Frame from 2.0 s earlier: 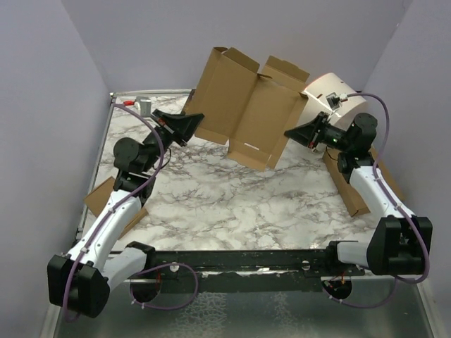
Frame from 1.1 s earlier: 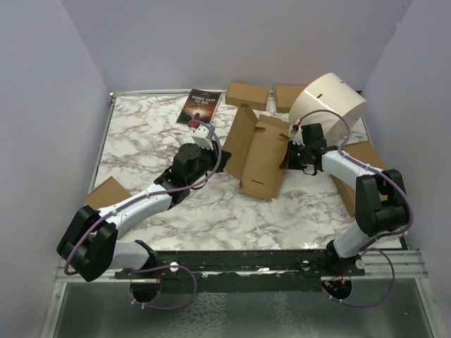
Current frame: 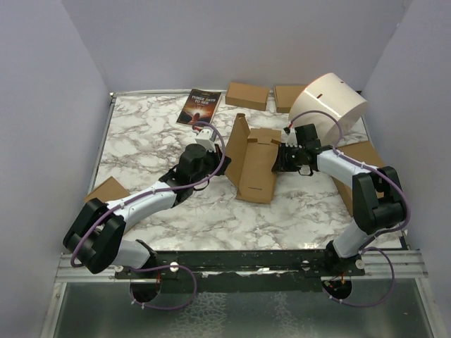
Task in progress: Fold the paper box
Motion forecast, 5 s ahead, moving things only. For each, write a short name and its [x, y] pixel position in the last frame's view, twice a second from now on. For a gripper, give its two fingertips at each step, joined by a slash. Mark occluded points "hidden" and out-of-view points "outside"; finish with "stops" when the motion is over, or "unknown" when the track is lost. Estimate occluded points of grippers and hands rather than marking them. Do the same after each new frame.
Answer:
brown cardboard box: [254, 161] [252, 162] [251, 170] [251, 171] [244, 169] [237, 167] [230, 165] [230, 165] [230, 165] [228, 165] [227, 163]
robot's left gripper: [231, 160]/[231, 160] [229, 161]/[229, 161] [224, 164]/[224, 164] [224, 164]/[224, 164] [210, 154]/[210, 154] [203, 157]/[203, 157] [197, 158]/[197, 158] stops
robot's right gripper: [272, 170]/[277, 170] [264, 176]/[278, 173] [273, 178]/[288, 168] [279, 192]/[286, 173] [283, 202]/[285, 182] [278, 211]/[271, 185] [263, 213]/[253, 191] [256, 206]/[248, 189] [253, 206]/[248, 192] [251, 203]/[250, 198] [249, 201]/[249, 197]

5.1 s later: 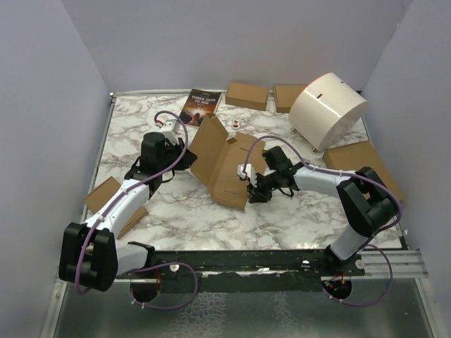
brown cardboard box: [226, 163] [226, 164] [226, 162] [226, 160] [227, 153] [232, 154] [237, 157] [239, 159] [240, 153] [240, 142] [243, 127]
robot's left gripper: [197, 156]/[197, 156] [196, 157]/[196, 157] [196, 154]/[196, 154] [196, 152]/[196, 152] [196, 146]/[196, 146] [199, 142]/[199, 142] [205, 147]/[205, 147] [208, 149]/[208, 149] [207, 158]/[207, 158] [205, 143]/[205, 143] [200, 138]/[200, 138]
robot's right gripper: [249, 202]/[250, 198] [251, 202]/[252, 197] [252, 202]/[252, 197] [254, 197]/[255, 195] [256, 195]/[260, 184] [267, 162]/[273, 140] [277, 164]/[284, 146] [288, 160]/[296, 140] [287, 168]/[293, 145] [295, 167]/[305, 149] [292, 164]/[298, 155]

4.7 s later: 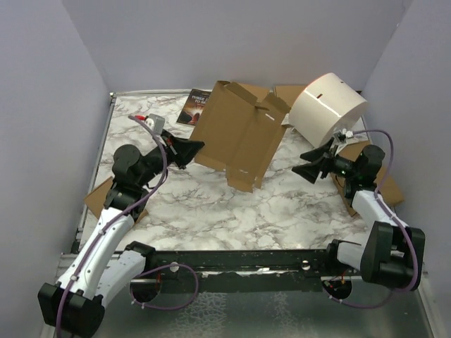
brown cardboard box: [240, 134] [246, 121] [253, 118] [257, 120] [260, 123] [262, 123] [264, 125] [264, 131] [256, 143] [243, 147] [236, 149]
robot's left gripper: [203, 141]/[203, 141] [200, 137]/[200, 137] [200, 135]/[200, 135] [203, 137]/[203, 137] [204, 140]/[204, 141] [205, 139]/[205, 139] [216, 140]/[216, 140] [223, 144]/[223, 144] [218, 148]/[218, 148] [202, 150]/[202, 150] [202, 154]/[202, 154]
robot's right gripper: [293, 167]/[301, 155] [292, 161]/[296, 151] [292, 151]/[292, 141] [293, 140]/[292, 136] [293, 141]/[293, 141] [293, 142]/[293, 141] [290, 142]/[290, 141] [285, 147]/[285, 147] [280, 160]/[282, 156] [287, 159]/[295, 138] [288, 150]/[293, 123]

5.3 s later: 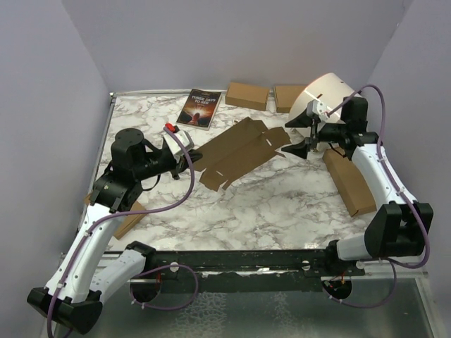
brown cardboard box: [239, 152] [239, 159] [241, 165] [242, 171] [242, 173] [244, 181] [245, 185] [245, 175] [246, 178] [247, 181] [243, 168]
robot's left gripper: [203, 155]/[203, 155] [204, 157]/[204, 157] [211, 160]/[211, 160] [219, 163]/[219, 163] [224, 163]/[224, 163] [228, 168]/[228, 168] [230, 172]/[230, 172] [230, 165]/[230, 165] [232, 157]/[232, 157] [231, 164]/[231, 164] [228, 142]/[228, 142]
robot's right gripper: [282, 148]/[285, 125] [280, 137]/[280, 136] [279, 158]/[280, 157] [280, 161]/[280, 160] [279, 166]/[280, 165] [279, 177]/[280, 174] [279, 178]/[279, 175] [280, 173]/[281, 172] [278, 160]/[279, 159] [277, 165]/[278, 163] [275, 149]/[275, 148]

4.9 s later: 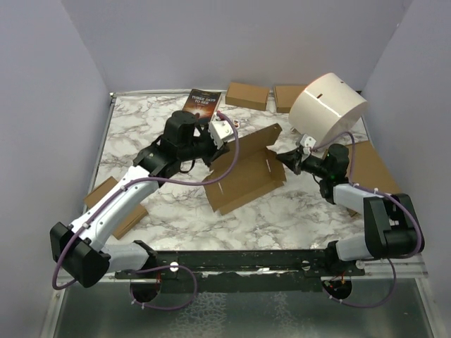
brown cardboard box: [245, 170] [235, 158] [238, 165] [238, 154] [235, 146] stops
robot's left gripper: [229, 148]/[229, 148] [226, 141]/[226, 141] [227, 147]/[227, 147] [226, 135]/[226, 135] [225, 135]/[225, 135] [225, 141]/[225, 141] stops
robot's right gripper: [276, 156]/[277, 154] [263, 143]/[264, 142] [266, 153]/[267, 152] [267, 146]/[268, 143] [267, 144]/[270, 141] [266, 144]/[267, 142] [266, 144]/[267, 143] [266, 148]/[267, 146] [264, 153]/[267, 149] [264, 159]/[268, 150] [277, 159]/[282, 140]

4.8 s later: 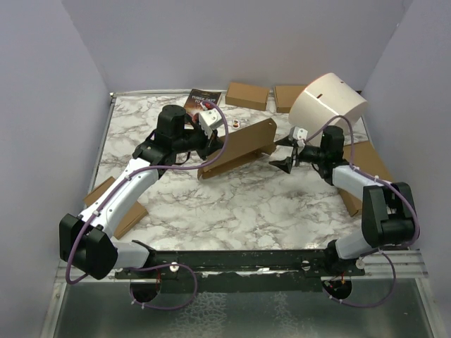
robot's right gripper: [269, 161]/[275, 143] [287, 136]/[290, 131] [279, 133]/[280, 132] [272, 143]/[274, 139] [269, 150]/[271, 142] [265, 154]/[266, 144] [262, 153]/[264, 144] [260, 154]/[262, 143] [265, 155]/[266, 138] [276, 151]/[277, 140] [269, 147]/[270, 141]

